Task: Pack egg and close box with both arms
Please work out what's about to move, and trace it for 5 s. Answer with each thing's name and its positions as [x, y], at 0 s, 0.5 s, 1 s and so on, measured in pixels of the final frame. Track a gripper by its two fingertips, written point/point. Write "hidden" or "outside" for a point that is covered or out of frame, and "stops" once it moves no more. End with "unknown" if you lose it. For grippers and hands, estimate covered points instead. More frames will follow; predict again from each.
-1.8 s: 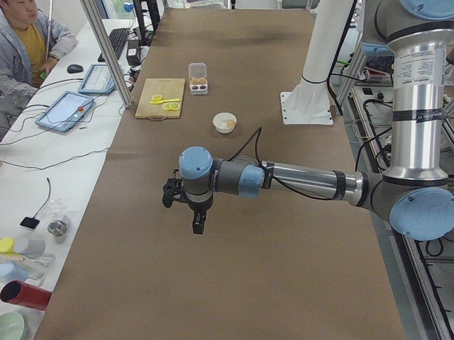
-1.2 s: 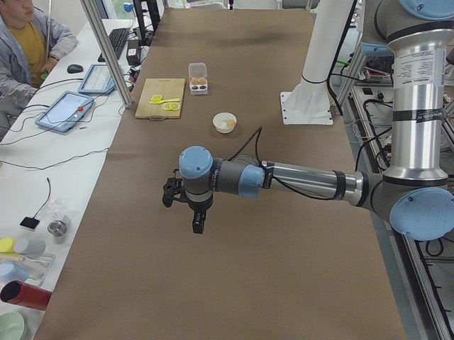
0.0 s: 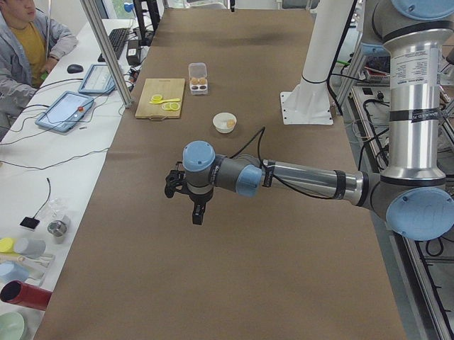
brown egg: [230, 124] [230, 124] [230, 124] [230, 124] [230, 124] [230, 124] [230, 124] [230, 124] [229, 122] [228, 118] [227, 114]
robot's left gripper: [200, 221]/[205, 198] [201, 192]/[202, 171] [211, 139]/[205, 124] [225, 119]/[216, 108] [231, 118]/[220, 110] [232, 119]/[220, 112] [234, 123]/[224, 116] [234, 124]/[225, 118] [234, 125]/[225, 120] [233, 125]/[226, 121] [233, 119]/[228, 114]

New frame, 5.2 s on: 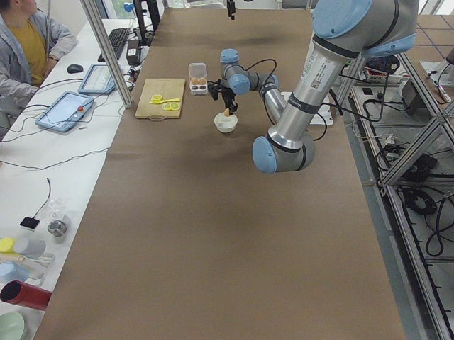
brown egg: [227, 113] [210, 99] [193, 85] [193, 82] [197, 82] [201, 82] [202, 82] [202, 81] [203, 82] [203, 85] hidden
robot's left gripper: [230, 114]/[227, 108] [213, 99]/[216, 92] [190, 87]/[195, 82] [191, 80]/[196, 77] [194, 79]/[199, 75] [200, 83]/[205, 79] [201, 82]/[206, 78] [201, 81]/[206, 78] [200, 81]/[205, 77] [198, 80]/[205, 75] [196, 79]/[205, 72]

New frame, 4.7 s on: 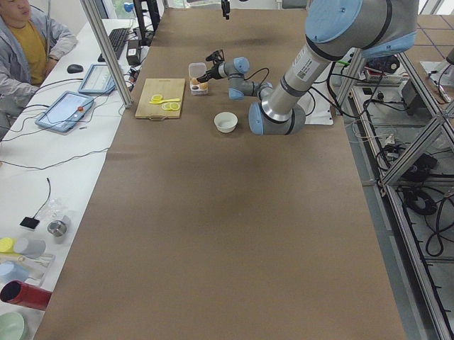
robot's left gripper: [197, 80]/[206, 73] [194, 76]/[203, 69] [190, 85]/[198, 74] [184, 110]/[189, 97] [176, 152]/[179, 133] [177, 166]/[181, 146] [178, 168]/[182, 148] [179, 169]/[182, 149] [181, 170]/[184, 150] [185, 179]/[189, 159] [191, 216]/[197, 194]
robot's right gripper: [228, 20]/[225, 18] [226, 20]/[223, 18] [212, 26]/[211, 23] [201, 45]/[201, 40] [199, 64]/[200, 57] [196, 74]/[197, 69] [197, 78]/[197, 78] [194, 55]/[194, 55] [199, 29]/[200, 27] [211, 17]/[212, 13] [217, 13]/[217, 8]

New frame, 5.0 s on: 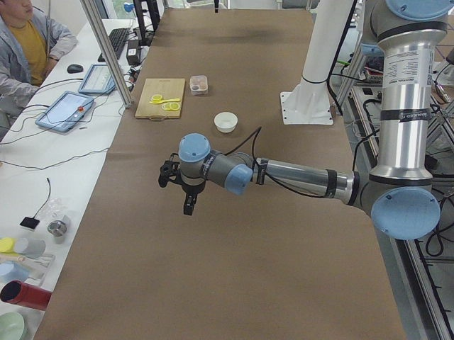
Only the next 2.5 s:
robot's left gripper: [190, 212]/[196, 191] [197, 244]/[204, 221] [201, 246]/[206, 222] [201, 245]/[205, 221] [193, 238]/[199, 214] [193, 236]/[198, 212]

